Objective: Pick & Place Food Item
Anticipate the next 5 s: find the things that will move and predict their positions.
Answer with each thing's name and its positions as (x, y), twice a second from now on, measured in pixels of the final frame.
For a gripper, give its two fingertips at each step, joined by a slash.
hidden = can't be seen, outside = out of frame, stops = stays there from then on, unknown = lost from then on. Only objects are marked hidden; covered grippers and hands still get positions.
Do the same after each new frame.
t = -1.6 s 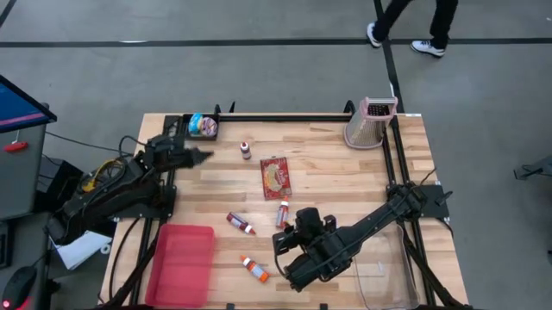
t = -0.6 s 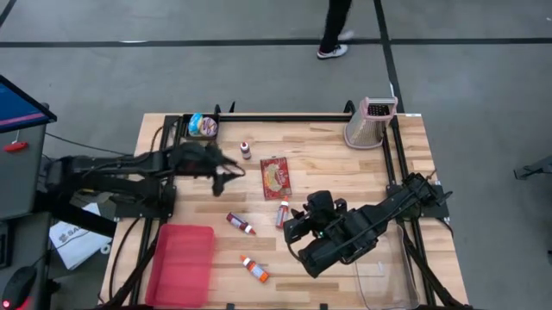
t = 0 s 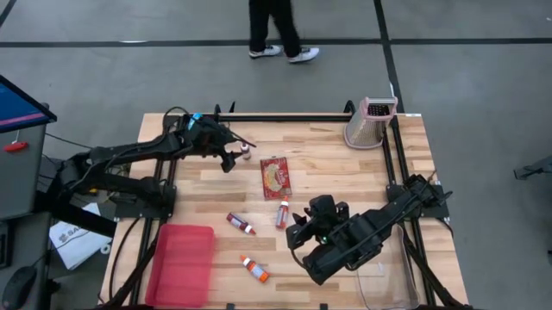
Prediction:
red food packet: (275, 178) (275, 178) (275, 178) (275, 178) (275, 178) (274, 179) (272, 182) (269, 184) (257, 200) (230, 234) (203, 264)
dark red bottle with red tip: (241, 223) (241, 223) (241, 223) (243, 220) (247, 213) (248, 208) stops
robot's left gripper: (237, 142)/(243, 155) (236, 182)/(237, 194) (256, 196)/(255, 211) (266, 197)/(265, 210) (271, 193)/(270, 204) (268, 187)/(268, 197) (267, 189)/(267, 191) (268, 186)/(268, 186) (255, 184)/(255, 184) (225, 218)/(225, 218) (183, 253)/(183, 253)
robot's right gripper: (293, 212)/(304, 208) (299, 198)/(309, 193) (299, 198)/(309, 193) (299, 200)/(310, 196) (301, 205)/(311, 200) (301, 207)/(311, 202) (302, 208)/(312, 204) (302, 207)/(312, 203) (301, 205)/(311, 201) (299, 206)/(309, 202) (295, 207)/(305, 203)

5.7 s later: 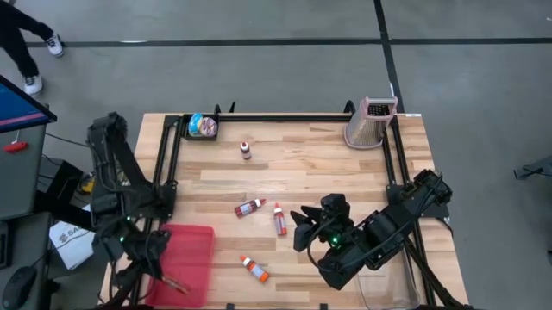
red food packet: (172, 283) (181, 284) (185, 275) (191, 264) (194, 259) stops
robot's left gripper: (161, 279)/(161, 279) (170, 286)/(170, 286) (177, 271)/(175, 275) (182, 241)/(177, 251) (199, 218)/(194, 230) (233, 221)/(232, 235) (255, 199)/(254, 212) (233, 179)/(232, 191) (231, 195)/(229, 207) (238, 196)/(237, 208) (239, 197)/(238, 207)
robot's right gripper: (291, 211)/(301, 207) (288, 213)/(297, 209) (287, 216)/(296, 211) (287, 216)/(296, 211) (288, 215)/(298, 210) (296, 216)/(305, 211) (300, 217)/(310, 212) (289, 214)/(297, 209) (324, 231)/(332, 220) (331, 228)/(341, 215) (327, 236)/(337, 224)

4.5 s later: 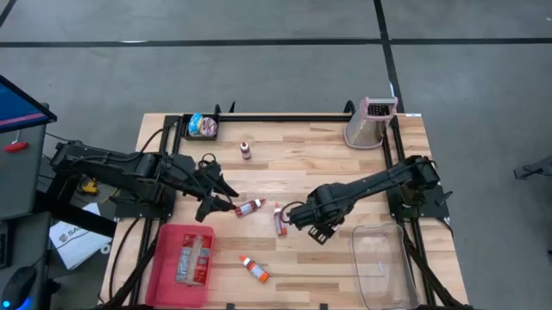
robot's left gripper: (238, 196)/(237, 208) (239, 197)/(238, 207) (239, 197)/(238, 207) (239, 197)/(238, 207) (240, 196)/(238, 207) (242, 195)/(239, 206) (241, 195)/(240, 206) (243, 195)/(241, 205) (243, 195)/(241, 204) (238, 203)/(236, 214) (218, 220)/(216, 233)
robot's right gripper: (331, 228)/(341, 215) (327, 236)/(337, 224) (328, 231)/(334, 224) (327, 236)/(332, 231) (357, 274)/(364, 271) (384, 289)/(391, 286) (395, 287)/(401, 284) (393, 290)/(401, 285) (381, 286)/(391, 281) (318, 250)/(328, 245) (280, 195)/(292, 193)

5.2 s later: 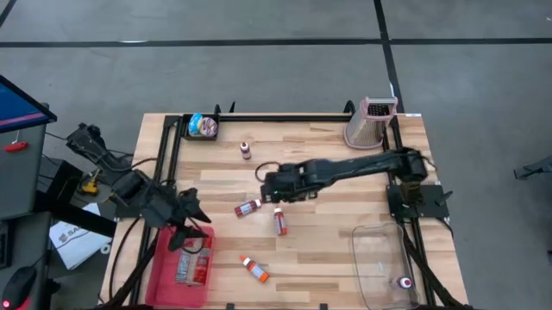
red bottle with orange tip: (279, 220) (279, 220) (279, 220) (279, 220) (279, 221) (299, 228) (337, 273) (362, 280) (378, 263) (382, 241) (377, 243)
robot's left gripper: (211, 222)/(208, 236) (202, 225)/(198, 238) (202, 228)/(197, 241) (202, 228)/(197, 241) (202, 228)/(198, 241) (205, 223)/(201, 236) (209, 216)/(206, 229) (211, 211)/(209, 224) (218, 198)/(217, 210) (223, 182)/(224, 191) (224, 177)/(225, 186)
robot's right gripper: (273, 198)/(286, 197) (271, 215)/(283, 213) (269, 209)/(281, 207) (270, 212)/(281, 209) (274, 212)/(279, 210) (300, 208)/(306, 207) (332, 249)/(338, 248) (352, 270)/(357, 266) (370, 245)/(375, 240) (375, 221)/(380, 218) (368, 235)/(373, 232)

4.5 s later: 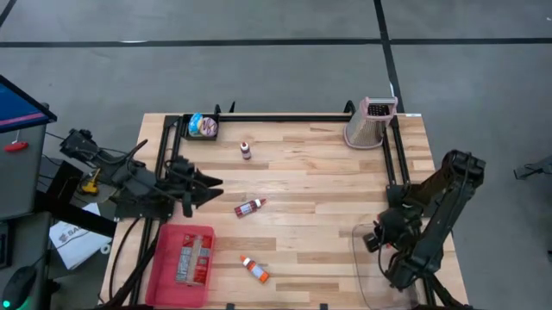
dark red bottle with red tip: (249, 208) (249, 208) (249, 208) (249, 208) (249, 208) (249, 208) (251, 208) (255, 209) (260, 208) (267, 200) (272, 196)
red bottle with orange tip: (382, 241) (377, 243) (372, 246) (367, 248) stops
robot's left gripper: (223, 182)/(224, 191) (224, 177)/(225, 186) (225, 181)/(225, 189) (225, 187)/(224, 198) (216, 212)/(213, 224) (226, 208)/(227, 221) (240, 203)/(244, 214) (241, 205)/(243, 214) (253, 209)/(254, 216) (264, 204)/(263, 211) (271, 202)/(270, 209)
robot's right gripper: (375, 221)/(380, 218) (368, 235)/(373, 232) (366, 245)/(377, 239) (321, 253)/(326, 247) (267, 223)/(269, 213) (278, 225)/(278, 214) (289, 221)/(291, 210) (288, 221)/(291, 211) (292, 225)/(296, 216) (289, 197)/(297, 192) (286, 185)/(295, 180)

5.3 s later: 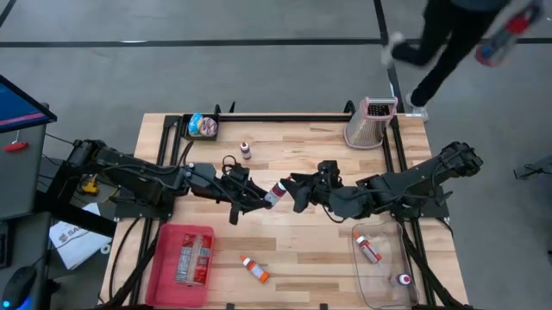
dark red bottle with red tip: (275, 194) (283, 206) (290, 217) (298, 229) (357, 259) (394, 271) (386, 254) (379, 246) hidden hidden hidden
robot's left gripper: (272, 197)/(271, 204) (272, 197)/(271, 204) (257, 198)/(255, 210) (223, 175)/(223, 188) (226, 175)/(227, 188) (248, 184)/(248, 196) (251, 182)/(251, 193) (247, 185)/(247, 197) (234, 223)/(229, 237) (242, 252)/(233, 265) (250, 256)/(241, 268)
robot's right gripper: (282, 181)/(291, 176) (283, 177)/(284, 177) (283, 171)/(284, 170) (300, 211)/(301, 211) (351, 270)/(352, 270) (389, 252)/(390, 251) (384, 238)/(385, 237) (381, 236)/(388, 231) (357, 235)/(364, 230) (324, 234)/(330, 230) (316, 232)/(322, 228)

